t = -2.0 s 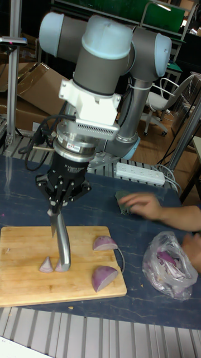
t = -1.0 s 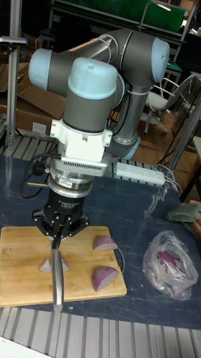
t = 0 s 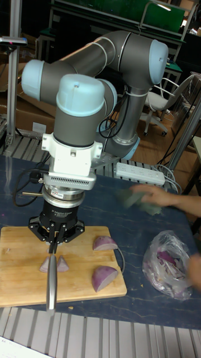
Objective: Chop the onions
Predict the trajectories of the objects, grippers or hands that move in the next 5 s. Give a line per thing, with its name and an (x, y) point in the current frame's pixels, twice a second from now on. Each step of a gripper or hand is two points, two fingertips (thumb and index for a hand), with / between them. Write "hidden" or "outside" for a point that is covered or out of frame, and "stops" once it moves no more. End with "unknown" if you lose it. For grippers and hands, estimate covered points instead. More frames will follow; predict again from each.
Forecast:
steel cleaver: (52, 272) (51, 273) (49, 275) (48, 276) (48, 278) (48, 280) (52, 279) (60, 274) (68, 268) (69, 270) (68, 276)
black two-finger gripper: (51, 253)/(54, 254) (49, 255)/(53, 256) (48, 258)/(52, 258) (47, 260)/(51, 260) (47, 262)/(50, 262) (47, 264)/(50, 264) (50, 262)/(53, 263) (57, 256)/(61, 256) (65, 249)/(69, 249) (66, 251)/(70, 252) (65, 258)/(69, 258)
hand on the left: (141, 200)/(130, 189) (132, 213)/(120, 202) (122, 225)/(110, 216) (114, 235)/(101, 227) stops
hand on the right: (193, 257)/(188, 269) (168, 265)/(161, 279) (143, 272)/(133, 289) (122, 278)/(111, 297) stops

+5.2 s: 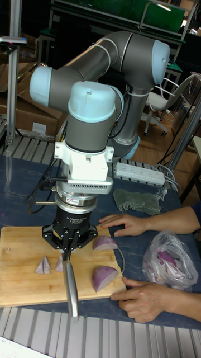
steel cleaver: (68, 278) (68, 280) (69, 282) (69, 283) (68, 284) (68, 286) (68, 285) (69, 275) (70, 265) (69, 256) (64, 251)
small red onion wedge: (62, 265) (62, 265) (62, 266) (62, 266) (62, 266) (61, 267) (61, 267) (60, 269) (59, 271) stops
black two-finger gripper: (64, 260)/(68, 260) (65, 262)/(68, 262) (65, 264)/(69, 264) (65, 266)/(69, 266) (64, 268)/(68, 268) (64, 270)/(68, 270) (64, 270)/(67, 270) (64, 259)/(68, 259) (65, 249)/(69, 249) (64, 240)/(68, 240) (60, 235)/(63, 236)

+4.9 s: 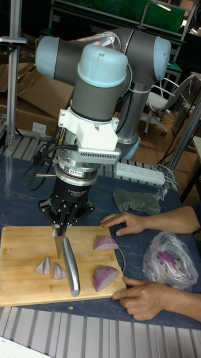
steel cleaver: (64, 251) (64, 250) (65, 251) (67, 255) (68, 263) (68, 273) (69, 278) (68, 282) (67, 284) (66, 286) (66, 284)
black two-finger gripper: (60, 236)/(63, 236) (59, 234)/(63, 235) (60, 236)/(64, 236) (63, 241)/(66, 240) (64, 248)/(67, 248) (63, 258)/(67, 258) (64, 263)/(67, 263) (63, 267)/(67, 267) (63, 269)/(67, 269) (62, 271)/(66, 271) (63, 271)/(66, 270)

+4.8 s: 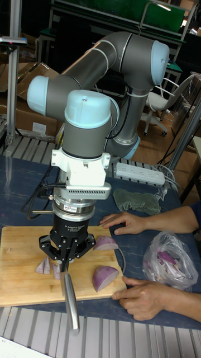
steel cleaver: (66, 286) (67, 280) (68, 273) (69, 266) (69, 264) (68, 265) (67, 266) (66, 267) stops
black two-finger gripper: (62, 272)/(66, 271) (63, 269)/(67, 268) (64, 266)/(68, 265) (65, 263)/(69, 262) (65, 261)/(69, 260) (64, 262)/(67, 261) (63, 263)/(66, 262) (63, 264)/(66, 263) stops

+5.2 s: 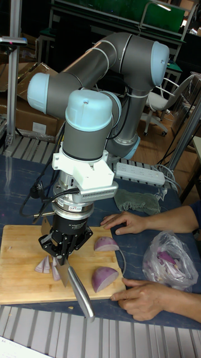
steel cleaver: (65, 267) (65, 268) (66, 270) (66, 271) (66, 275) (67, 275) (71, 262) (74, 253) (73, 254) (73, 256) (72, 256)
black two-finger gripper: (61, 265)/(65, 264) (61, 266)/(65, 265) (62, 267)/(65, 266) (62, 269)/(66, 268) (62, 273)/(66, 272) (63, 273)/(66, 272) (67, 260)/(70, 259) (70, 249)/(73, 248) (69, 251)/(73, 250) (68, 253)/(72, 252) (67, 253)/(71, 252)
hand on the right: (122, 279)/(111, 298) (122, 279)/(111, 298) (122, 279)/(111, 298) (122, 279)/(111, 298) (122, 279)/(111, 298) (122, 279)/(111, 298) (122, 279)/(111, 298) (123, 278)/(112, 296) (125, 271)/(118, 286) (128, 263)/(123, 276) (126, 257)/(123, 267)

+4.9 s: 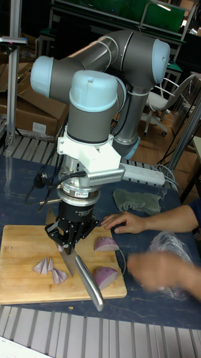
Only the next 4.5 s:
steel cleaver: (73, 257) (70, 252) (66, 247) (64, 243) (61, 239) (59, 237) (57, 236) (47, 236) (32, 237) (21, 238)
black two-finger gripper: (68, 254)/(72, 253) (65, 250)/(69, 249) (62, 246)/(66, 245) (60, 241)/(64, 240) (57, 237)/(61, 236) (55, 234)/(59, 233) (53, 232)/(56, 232) (43, 232)/(47, 231) (29, 231)/(33, 231) (18, 231)/(21, 231)
hand on the right: (130, 257)/(128, 267) (109, 255)/(105, 266) (89, 252)/(83, 265) (73, 251)/(63, 262) (75, 254)/(54, 250) (75, 253)/(47, 241) (70, 242)/(43, 236) (83, 250)/(60, 248) (106, 269)/(89, 272) (125, 284)/(113, 291)

